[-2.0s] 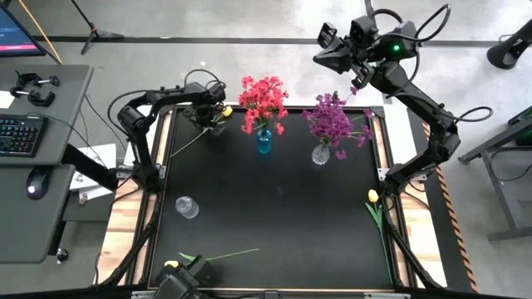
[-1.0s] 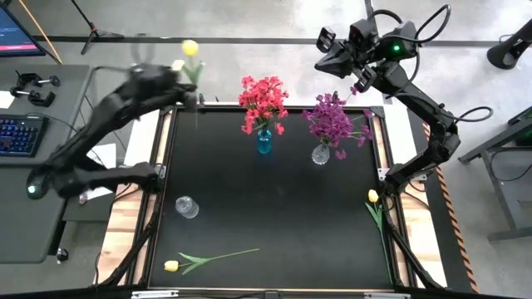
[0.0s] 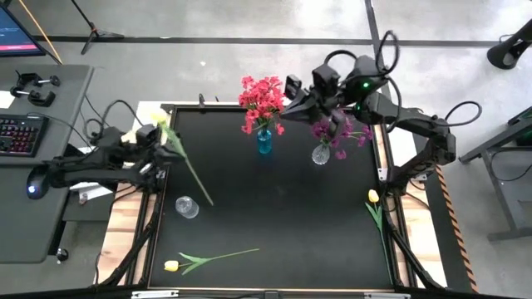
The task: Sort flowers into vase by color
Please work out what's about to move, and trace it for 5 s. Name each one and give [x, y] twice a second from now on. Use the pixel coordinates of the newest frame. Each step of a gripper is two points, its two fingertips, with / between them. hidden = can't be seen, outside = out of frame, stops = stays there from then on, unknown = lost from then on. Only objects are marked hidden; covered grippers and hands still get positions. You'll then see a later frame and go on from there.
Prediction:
yellow tulip: [180, 153] [169, 155] [166, 157] [165, 158] [171, 159] [174, 159] [176, 159] [173, 173] [174, 173] [176, 169] [177, 178]
left gripper: [185, 159]/[184, 154] [174, 164]/[172, 160] [170, 165]/[169, 161] [168, 167]/[167, 163] [175, 169]/[173, 165] [177, 170]/[176, 166] [177, 169]/[176, 165] [169, 182]/[165, 171] [167, 173]/[165, 162] [168, 159]/[168, 149] [166, 174]/[166, 163]
right gripper: [278, 117]/[280, 114] [271, 121]/[273, 118] [269, 118]/[271, 115] [268, 116]/[269, 113] [267, 117]/[269, 114] stops

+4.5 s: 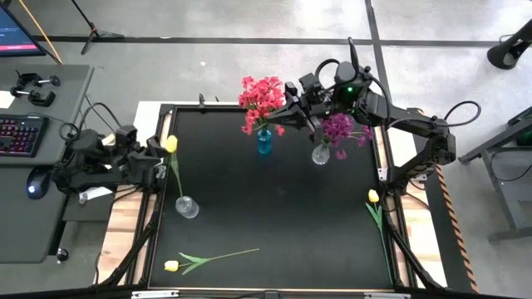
yellow tulip: [176, 169] [177, 178] [177, 186] [178, 186] [179, 184] stops
left gripper: [168, 159]/[168, 149] [166, 174]/[166, 163] [165, 190]/[165, 176] [173, 176]/[172, 160] [183, 154]/[182, 137] [193, 133]/[191, 116] [204, 115]/[200, 102] [215, 97]/[209, 89] [221, 88]/[215, 82] [222, 91]/[215, 86] [222, 92]/[215, 87]
right gripper: [265, 120]/[267, 117] [265, 120]/[267, 117] [265, 120]/[267, 117] [265, 122]/[267, 118] [266, 123]/[267, 120] [272, 129]/[273, 126] [303, 154]/[301, 147] [334, 178]/[329, 168] [358, 197]/[350, 187] [372, 208]/[359, 202] [376, 213]/[361, 209]

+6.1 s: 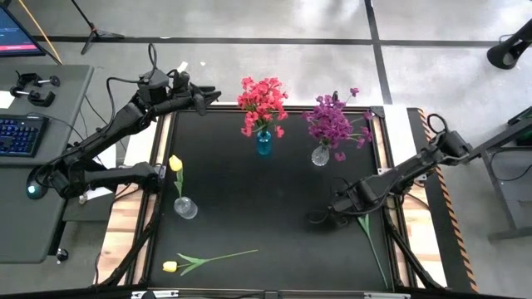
yellow tulip: [368, 235] [367, 236] [367, 236] [337, 240] [288, 213] [231, 179] [201, 191] [190, 192] stops
left gripper: [222, 92]/[215, 87] [222, 92]/[215, 87] [222, 92]/[215, 87] [202, 84]/[198, 77] [191, 80]/[188, 72] [185, 76]/[185, 70] [189, 80]/[188, 76] [192, 87]/[191, 84] stops
right gripper: [368, 214]/[355, 213] [372, 223]/[357, 223] [366, 225]/[362, 225] [333, 234]/[330, 232] [288, 212]/[286, 208] [235, 182]/[235, 177] [205, 192]/[204, 188] [193, 190]/[193, 186] [192, 190]/[191, 186] [192, 190]/[191, 185] [192, 193]/[191, 181]

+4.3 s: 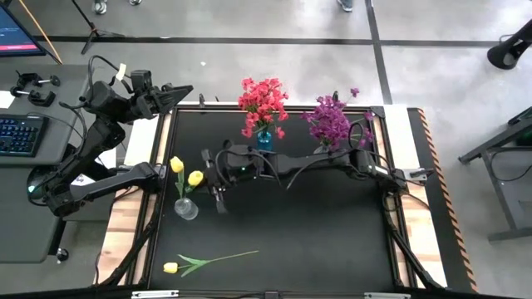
yellow tulip: [205, 262] [205, 262] [205, 262] [205, 262] [205, 262] [205, 262] [205, 262] [205, 262] [205, 262] [212, 257] [224, 248]
left gripper: [193, 89]/[191, 86] [193, 89]/[191, 86] [193, 89]/[191, 86] [195, 91]/[193, 87] [200, 95]/[199, 92] [203, 104]/[202, 101] stops
right gripper: [191, 190]/[190, 186] [192, 190]/[191, 184] [192, 197]/[190, 177] [222, 179]/[219, 159] [243, 204]/[240, 185] [244, 245]/[241, 228] [236, 262]/[232, 245] [221, 266]/[217, 250] [216, 262]/[214, 254] [222, 256]/[221, 252] [231, 250]/[230, 245]

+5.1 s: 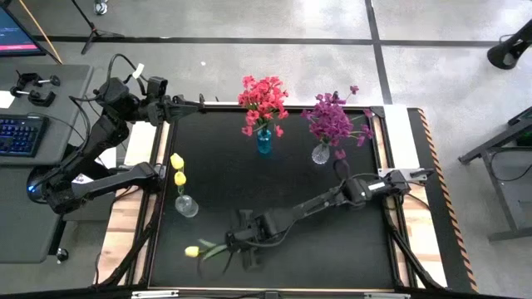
yellow tulip: [227, 247] [269, 230] [286, 192] [268, 123] [255, 98] [245, 104] [236, 109] [232, 111] [233, 111] [234, 109] [187, 109]
left gripper: [204, 107]/[203, 104] [198, 103]/[198, 100] [203, 105]/[204, 100] [222, 117]/[226, 107] [231, 122]/[234, 109] [234, 121]/[232, 109] [237, 121]/[230, 108] [237, 120]/[229, 108] [237, 120]/[229, 107] [238, 116]/[234, 110] [193, 117]/[190, 113]
right gripper: [233, 248]/[232, 244] [276, 233]/[276, 229] [295, 201]/[295, 197] [276, 145]/[277, 142] [263, 126]/[265, 122] [254, 130]/[256, 127] [245, 134]/[247, 131] [242, 136]/[244, 133] [243, 137]/[244, 134] [243, 136]/[246, 132] [262, 134]/[269, 119]

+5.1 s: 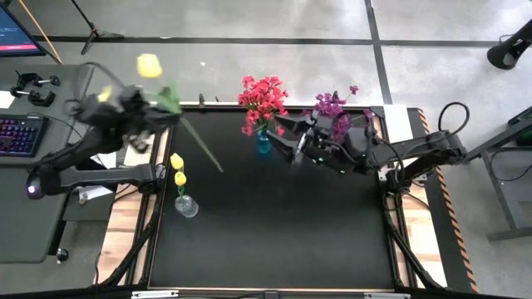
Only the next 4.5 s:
yellow tulip: [175, 109] [126, 120] [127, 137] [142, 150] [153, 160] [154, 157] [155, 156] [134, 148] [113, 140] [96, 133]
left gripper: [181, 118]/[179, 114] [134, 128]/[132, 124] [132, 145]/[130, 140] [146, 161]/[145, 156] [158, 173]/[156, 168] [160, 171]/[158, 166] [160, 167]/[157, 162] [140, 156]/[138, 151] [121, 146]/[118, 141] [106, 138]/[102, 133]

